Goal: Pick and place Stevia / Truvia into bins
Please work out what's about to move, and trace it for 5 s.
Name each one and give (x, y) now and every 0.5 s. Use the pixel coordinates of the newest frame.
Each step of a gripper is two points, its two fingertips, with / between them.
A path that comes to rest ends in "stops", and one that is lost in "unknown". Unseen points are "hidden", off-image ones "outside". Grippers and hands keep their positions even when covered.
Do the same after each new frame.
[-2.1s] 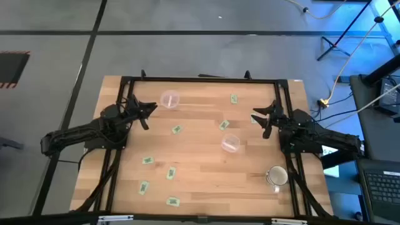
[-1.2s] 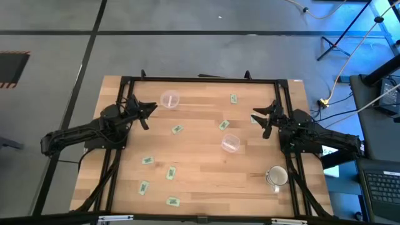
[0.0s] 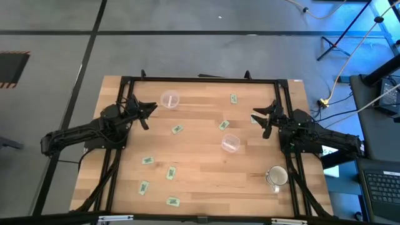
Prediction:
robot's right gripper: (251, 115)/(253, 109) (251, 115)/(253, 109) (251, 115)/(253, 109) (251, 115)/(253, 109) (248, 110)/(251, 104) (245, 117)/(250, 112) (251, 123)/(256, 118) stops

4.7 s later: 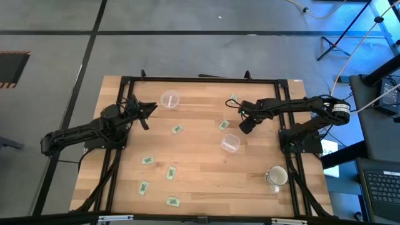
robot's right gripper: (250, 123)/(253, 119) (250, 124)/(254, 121) (252, 125)/(254, 123) (252, 125)/(253, 124) (252, 124)/(252, 124) (248, 120)/(248, 120) (241, 122)/(241, 122) (239, 135)/(239, 135) (237, 142)/(237, 142) (233, 146)/(233, 146) (232, 147)/(232, 146)

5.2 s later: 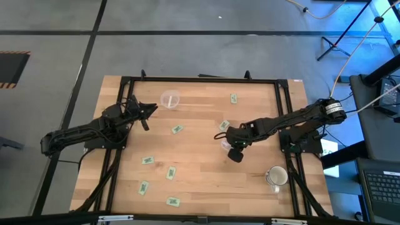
robot's right gripper: (232, 147)/(232, 146) (231, 147)/(231, 146) (226, 127)/(227, 126) (229, 117)/(231, 110) (229, 115)/(232, 108) (226, 121)/(229, 116) (225, 124)/(228, 118) (226, 123)/(228, 120) (229, 122)/(230, 120) (230, 116)/(231, 114) (230, 122)/(231, 120)

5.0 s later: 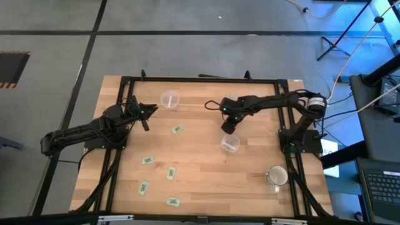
green sweetener packet: hidden hidden hidden (227, 119) hidden hidden hidden hidden (232, 142) stops
robot's right gripper: (230, 122)/(231, 120) (230, 123)/(231, 121) (230, 122)/(230, 122) (234, 116)/(234, 116) (233, 128)/(233, 128) (234, 136)/(234, 136) (234, 138)/(234, 137) (237, 135)/(238, 131) (235, 116)/(237, 112) (229, 107)/(230, 104) (229, 102)/(230, 98)

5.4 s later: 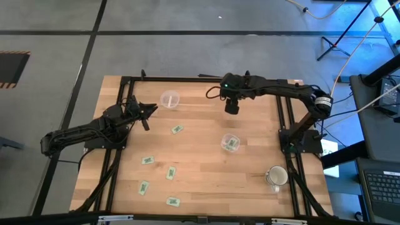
robot's right gripper: (228, 100)/(230, 92) (229, 106)/(230, 99) (232, 105)/(234, 97) (231, 105)/(233, 99) (232, 107)/(234, 101) (233, 105)/(234, 100) (233, 103)/(235, 99) (235, 101)/(235, 100) (234, 98)/(234, 98) (238, 110)/(238, 110) (238, 135)/(238, 135)

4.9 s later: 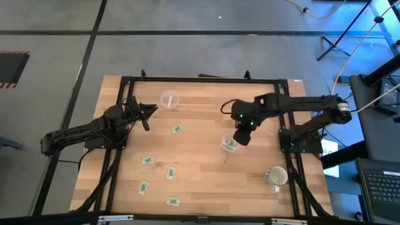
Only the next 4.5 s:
robot's left gripper: (157, 105)/(158, 107) (157, 105)/(158, 107) (157, 105)/(158, 107) (157, 105)/(158, 107) (157, 105)/(158, 107) (157, 105)/(158, 107) (157, 107)/(158, 109) (158, 108)/(159, 110) (161, 118)/(162, 122) (165, 125)/(166, 127)
robot's right gripper: (239, 133)/(239, 133) (236, 141)/(236, 141) (235, 145)/(235, 145) (234, 142)/(234, 142) (233, 144)/(234, 143) (230, 142)/(231, 138) (221, 137)/(220, 132) (220, 136)/(219, 132) (213, 131)/(212, 126) (205, 124)/(205, 119)

